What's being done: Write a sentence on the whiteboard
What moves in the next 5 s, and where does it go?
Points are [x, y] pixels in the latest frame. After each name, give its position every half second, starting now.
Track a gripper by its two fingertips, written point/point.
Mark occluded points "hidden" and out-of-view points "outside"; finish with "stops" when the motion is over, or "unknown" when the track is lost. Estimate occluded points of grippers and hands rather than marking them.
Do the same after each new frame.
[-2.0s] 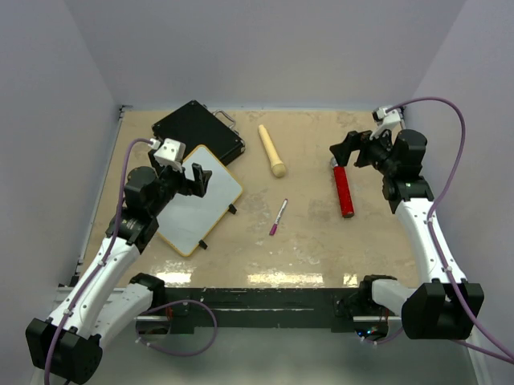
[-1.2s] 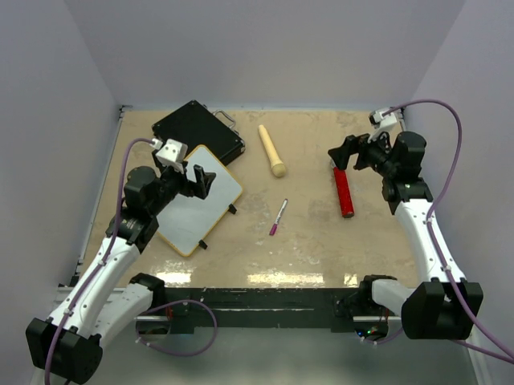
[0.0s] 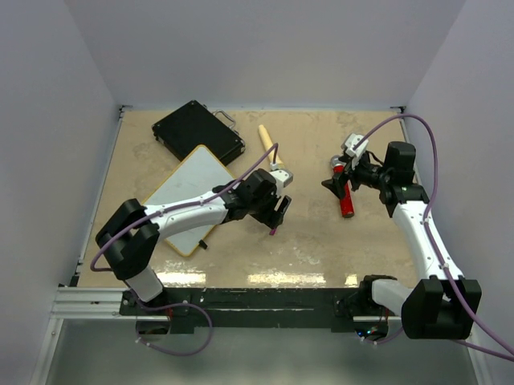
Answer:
robot's left gripper: [265, 209]/[281, 221] [264, 212]/[280, 223] [263, 212]/[279, 224] [262, 212]/[277, 224] [261, 213]/[277, 224] [262, 215]/[277, 226] [261, 216]/[276, 227] [262, 221]/[274, 230] [268, 226]/[275, 231] [269, 227]/[273, 230] [270, 227]/[271, 228]

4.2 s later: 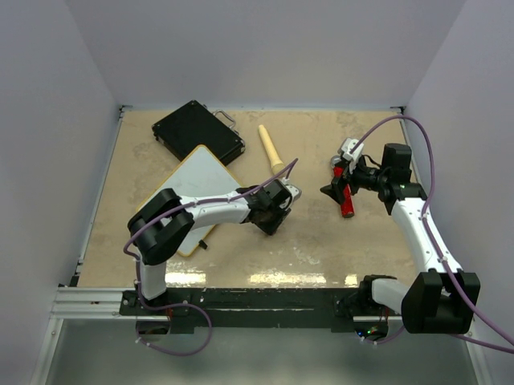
robot's left gripper: [269, 227]/[275, 232] [271, 227]/[273, 229] [266, 226]/[268, 227] [265, 223]/[267, 225] [271, 224]/[273, 226] [270, 222]/[272, 224] [269, 220]/[271, 222] [263, 212]/[273, 224] [264, 209]/[276, 223] [264, 218]/[271, 231] [272, 222]/[275, 232]
robot's right gripper: [321, 189]/[336, 165] [321, 189]/[336, 165] [320, 194]/[332, 170] [310, 206]/[317, 186] [296, 208]/[302, 194] [290, 210]/[293, 201] [288, 208]/[288, 205] [287, 207]/[287, 206] [289, 207]/[289, 206] [290, 210]/[290, 208] [289, 214]/[289, 212]

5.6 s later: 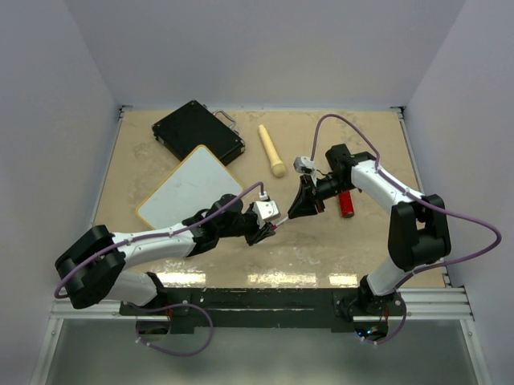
white marker pen: [288, 218] [288, 218] [288, 220] [288, 217] [288, 216] [285, 214] [286, 210] [286, 209] [287, 209] [296, 200] [305, 192]
magenta marker cap: [274, 227] [274, 226] [275, 226] [275, 224] [274, 222] [271, 222] [274, 219] [275, 217] [275, 217] [272, 218] [270, 223]
robot's left gripper: [273, 226]/[275, 232] [273, 227]/[274, 230] [274, 227]/[275, 230] [272, 225]/[274, 228] [271, 223]/[272, 226] [269, 223]/[271, 226] [275, 219]/[276, 222] [274, 218]/[276, 221] [274, 217]/[275, 220] [276, 212]/[278, 215] [261, 230]/[263, 233]
robot's right gripper: [289, 216]/[288, 214] [289, 218]/[288, 213] [289, 224]/[285, 213] [284, 220]/[283, 211] [283, 221]/[282, 212] [283, 224]/[280, 211] [282, 213]/[280, 203] [282, 212]/[280, 204] [281, 212]/[281, 209] [287, 204]/[287, 202] [307, 187]/[306, 185]

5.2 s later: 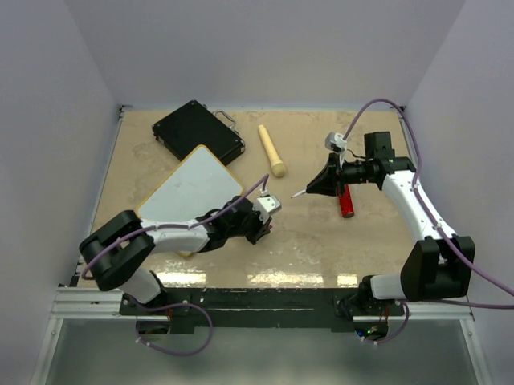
magenta marker cap: [270, 227] hidden [276, 212] stops
yellow-framed whiteboard: [191, 201] [191, 201] [191, 201] [191, 201] [191, 200] [193, 199] [195, 197] [194, 191] [194, 182] [201, 171] [237, 169]
robot's left gripper: [267, 227]/[269, 230] [266, 205]/[280, 214] [206, 156]/[232, 166] [144, 177]/[169, 170] [131, 200]/[156, 187] [145, 209]/[164, 194] [151, 204]/[164, 195] [162, 189]/[164, 189] [164, 177]/[165, 177] [172, 162]/[173, 162] [202, 156]/[202, 157]

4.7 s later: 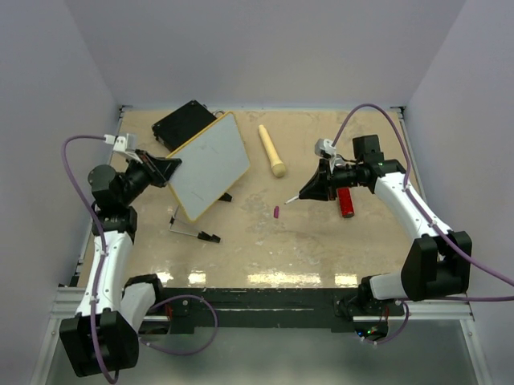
white marker pen: [300, 196] [308, 185] [310, 185] [310, 186] [310, 187] [310, 188] [310, 188] [310, 189] [308, 177] [297, 178] [295, 187]
yellow-framed whiteboard: [207, 166] [253, 170] [276, 175] [287, 170] [288, 165] [285, 164] [282, 164] [278, 161] [281, 158] [289, 177] [293, 193]
robot's left gripper: [179, 159]/[179, 159] [218, 157]/[219, 157] [257, 162]/[257, 162] [263, 160]/[264, 161] [266, 156]/[266, 156] [261, 165]/[261, 165] [256, 170]/[258, 173] [256, 171]/[257, 171] [256, 157]/[257, 157] [256, 179]/[257, 179] [262, 197]/[262, 197]
robot's right gripper: [300, 195]/[300, 193] [307, 185]/[307, 182] [310, 185]/[310, 183] [309, 187]/[309, 184] [309, 188]/[309, 185] [308, 188]/[309, 185] [308, 188]/[309, 185] [308, 188]/[309, 185] [310, 173]/[311, 170] [288, 183]/[288, 180] [296, 190]/[296, 186]

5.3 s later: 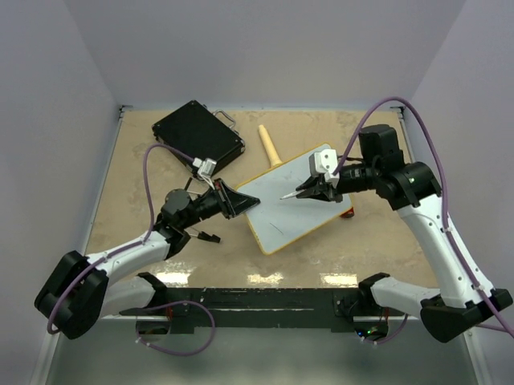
white marker pen: [297, 192] [289, 189] [286, 192] [285, 189] [286, 192] [286, 193] [285, 193] [287, 191] [287, 191] [286, 191] [283, 188]
robot's right gripper: [297, 193]/[297, 190] [290, 189]/[290, 186] [285, 190]/[285, 187] [285, 189]/[285, 186] [286, 193]/[286, 189] [286, 195]/[285, 192] [284, 194]/[284, 190] [286, 190]/[286, 187] [286, 190]/[286, 187] [286, 190]/[286, 187] [282, 188]/[282, 185]

